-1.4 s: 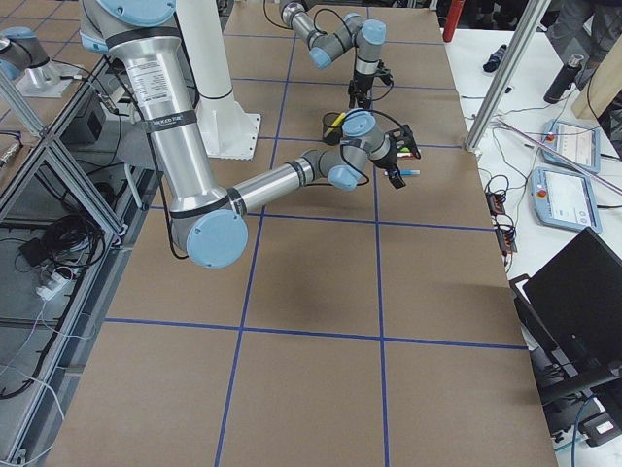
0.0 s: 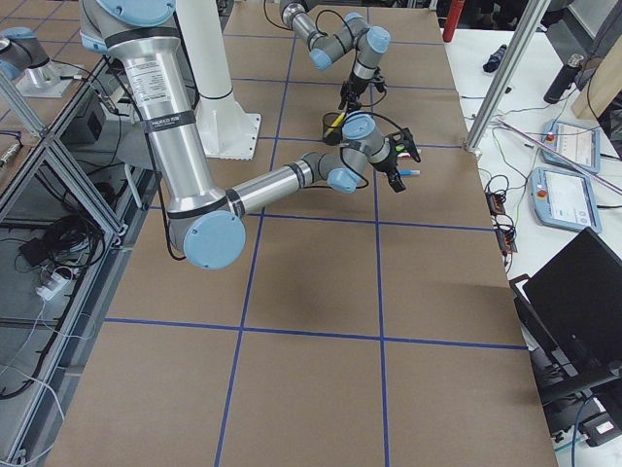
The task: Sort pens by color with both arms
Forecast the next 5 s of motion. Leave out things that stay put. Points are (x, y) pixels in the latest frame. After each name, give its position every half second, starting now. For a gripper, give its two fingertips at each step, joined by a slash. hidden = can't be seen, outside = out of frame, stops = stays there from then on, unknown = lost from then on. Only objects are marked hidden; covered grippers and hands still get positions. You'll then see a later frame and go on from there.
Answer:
yellow pen: (334, 125) (334, 125) (337, 123) (364, 99) (392, 75) (406, 94) (408, 107) (407, 117) (406, 128) stops
robot's left gripper: (341, 109)/(346, 119) (343, 113)/(344, 116) (347, 103)/(348, 106) (360, 66)/(361, 68) (390, 54)/(392, 55) (400, 78)/(402, 79) (410, 103)/(412, 104) (409, 111)/(412, 113) (393, 98)/(397, 108) (374, 59)/(372, 71) (368, 21)/(363, 33)
robot's right gripper: (396, 168)/(403, 189) (395, 169)/(403, 191) (394, 172)/(401, 194) (394, 172)/(401, 194) (395, 171)/(403, 193) (394, 175)/(401, 197) (392, 176)/(399, 198) (392, 177)/(398, 199) (391, 178)/(398, 201) (392, 188)/(400, 211) (393, 229)/(403, 254)

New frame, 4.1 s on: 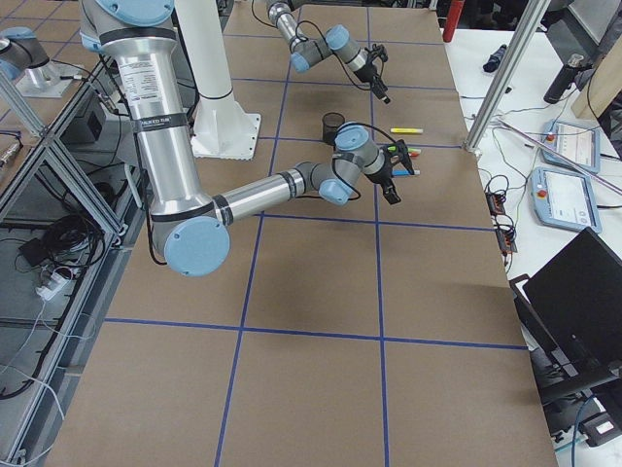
robot's left gripper: (388, 91)/(391, 102) (373, 50)/(370, 63) (366, 17)/(361, 28) (358, 3)/(356, 11) (354, 3)/(353, 12) stops
robot's right gripper: (392, 179)/(398, 201) (392, 194)/(400, 217) (394, 241)/(403, 267) (397, 270)/(403, 301) (399, 265)/(404, 296) (383, 272)/(389, 303) (374, 273)/(380, 305) stops

